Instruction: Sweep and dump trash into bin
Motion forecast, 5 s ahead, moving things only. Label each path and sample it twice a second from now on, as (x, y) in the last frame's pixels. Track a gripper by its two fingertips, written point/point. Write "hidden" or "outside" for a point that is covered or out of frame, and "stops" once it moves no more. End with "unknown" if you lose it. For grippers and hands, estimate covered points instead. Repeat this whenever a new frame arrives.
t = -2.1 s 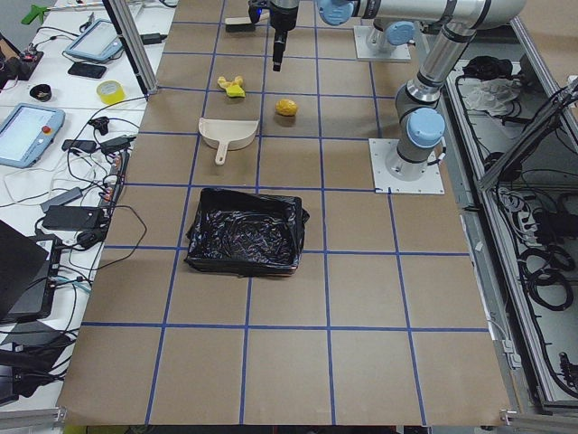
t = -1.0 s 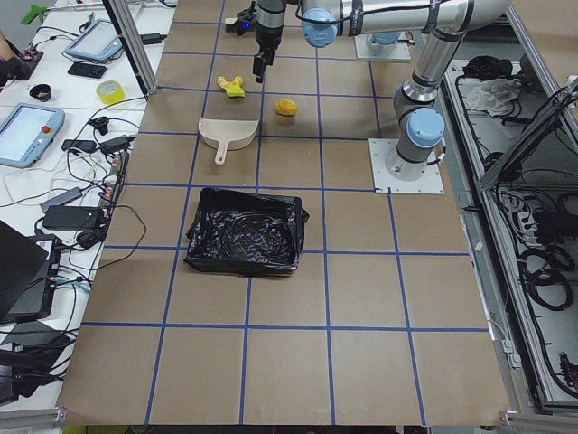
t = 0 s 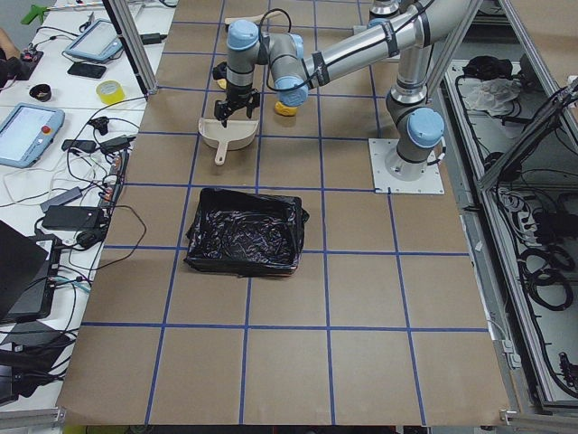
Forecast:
hand brush with black bristles: (248, 22) (248, 22) (248, 22) (248, 22) (249, 22) (249, 22) (248, 22) (243, 22) (240, 37) (238, 57) (238, 69)
robot's left gripper: (226, 127)/(248, 119) (215, 138)/(240, 137) (214, 147)/(238, 146) (214, 149)/(238, 148) (216, 151)/(237, 150) (219, 151)/(234, 151) (222, 151)/(230, 151) (223, 147)/(231, 146) (226, 142)/(235, 142) stops
robot's right gripper: (266, 0)/outside (267, 15)/(263, 4) (268, 22)/(264, 12) (269, 22)/(266, 14) (270, 23)/(267, 15) (270, 23)/(268, 17) (271, 21)/(270, 18) (265, 20)/(265, 17) (263, 38)/(262, 35) (260, 58)/(260, 54) (262, 72)/(262, 68)

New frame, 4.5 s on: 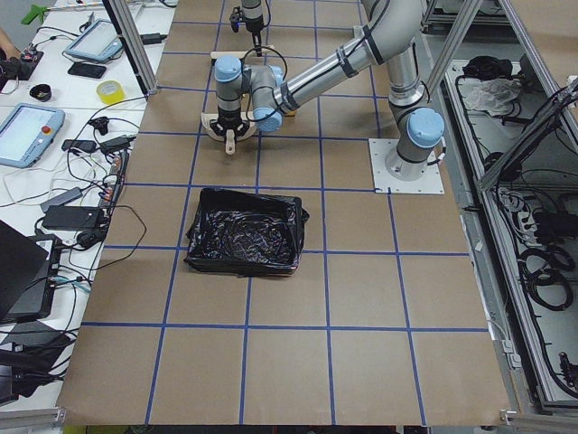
beige dustpan: (230, 128) (230, 128) (230, 128) (230, 128) (230, 128) (230, 127) (235, 128) (248, 133) (261, 135) (274, 135) (281, 135)
hand brush with black bristles: (238, 57) (238, 68) (237, 80) (234, 93) (232, 98) (234, 88) (244, 81) (268, 80) (281, 83) (288, 88) (289, 96)
curved yellow croissant: hidden hidden hidden hidden (219, 112) (218, 114) (222, 116) (235, 121) (248, 122) (260, 122) (267, 122)
yellow sponge piece: hidden hidden hidden hidden hidden hidden (240, 124) (252, 128) (265, 130) (278, 131) (285, 131)
robot's left gripper: (227, 142)/(236, 142) (227, 143)/(236, 143) (228, 143)/(236, 143) (228, 143)/(236, 143) (228, 143)/(236, 143) (228, 143)/(236, 143) (228, 142)/(237, 142) (240, 146)/(249, 147) (260, 152)/(269, 153) (275, 152)/(283, 152) (276, 151)/(284, 151)
robot's right gripper: (260, 58)/(260, 54) (262, 72)/(262, 68) (262, 87)/(263, 83) (259, 106)/(260, 102) (257, 113)/(259, 110) (260, 106)/(263, 102) (261, 85)/(263, 81) (281, 74)/(283, 70) (308, 86)/(309, 82) (321, 98)/(323, 95) (315, 109)/(317, 105)

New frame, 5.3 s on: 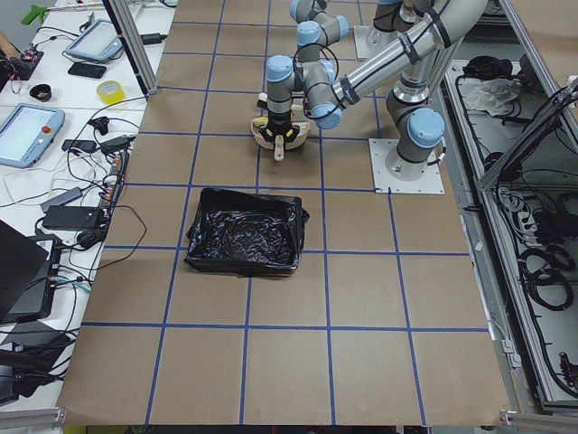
beige dustpan: (280, 135) (277, 134) (273, 134) (265, 134) (256, 135) (264, 175) (277, 215) (292, 240) (286, 247) (272, 246) (267, 235)
hand brush with black bristles: (284, 104) (282, 107) (276, 98) (262, 63) (249, 28) (243, 17) (242, 15) (244, 15) (245, 17) stops
curved yellow croissant: (266, 122) (266, 125) (263, 128) (250, 128) (238, 129) (248, 172) (261, 213) (266, 233) (263, 238) (256, 238) (251, 222)
yellow sponge piece: (284, 131) (280, 134) (275, 136) (267, 137) (259, 137) (273, 174) (288, 213) (292, 238) (284, 244) (270, 241) (268, 229)
orange-yellow bread roll: (282, 118) (280, 122) (275, 125) (266, 124) (256, 122) (267, 159) (280, 197) (288, 220) hidden hidden (271, 215)
robot's left gripper: (276, 149)/(284, 149) (274, 149)/(282, 149) (269, 149)/(278, 149) (266, 151)/(274, 151) (258, 155)/(267, 154) (276, 198)/(287, 194) (308, 240)/(319, 234) (306, 269)/(319, 265) (284, 271)/(298, 269) (262, 260)/(275, 259) (249, 242)/(262, 241)
robot's right gripper: (310, 117)/(312, 113) (309, 125)/(311, 122) (305, 114)/(306, 110) (293, 81)/(294, 77) (274, 34)/(274, 30) (265, 15)/(266, 12) (264, 16)/(264, 13) (265, 16)/(266, 13) (266, 20)/(267, 17) stops

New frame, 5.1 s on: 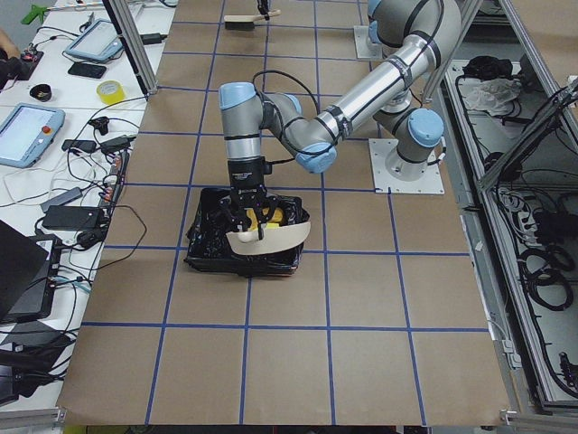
beige dustpan: (266, 234) (261, 225) (255, 215) (246, 205) (222, 191) (209, 169) (206, 139) (203, 108) (213, 129) (220, 131) (226, 130)
yellow sponge piece: (268, 228) (265, 237) (262, 246) (259, 254) (257, 256) stops
robot's left gripper: (248, 240)/(261, 240) (242, 235)/(255, 234) (231, 213)/(244, 212) (228, 199)/(240, 199) (203, 188)/(216, 190) (180, 166)/(191, 172) (184, 146)/(194, 150) (195, 133)/(205, 135) (205, 145)/(214, 147) (211, 147)/(219, 148) (216, 145)/(224, 146)
robot's right gripper: (268, 22)/(269, 19) (268, 24)/(269, 16) (264, 19)/(265, 9) outside outside outside stops

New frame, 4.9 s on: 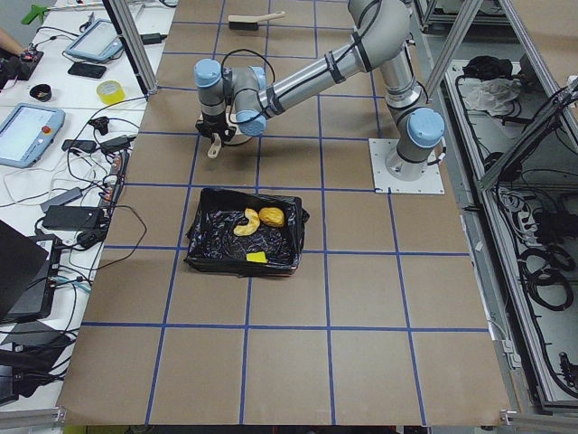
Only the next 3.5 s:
robot's left gripper: (215, 144)/(224, 146) (214, 143)/(223, 145) (206, 134)/(230, 137) (211, 111)/(237, 109) (221, 88)/(242, 78) (249, 71)/(263, 56) (271, 64)/(277, 46) (278, 67)/(280, 49)

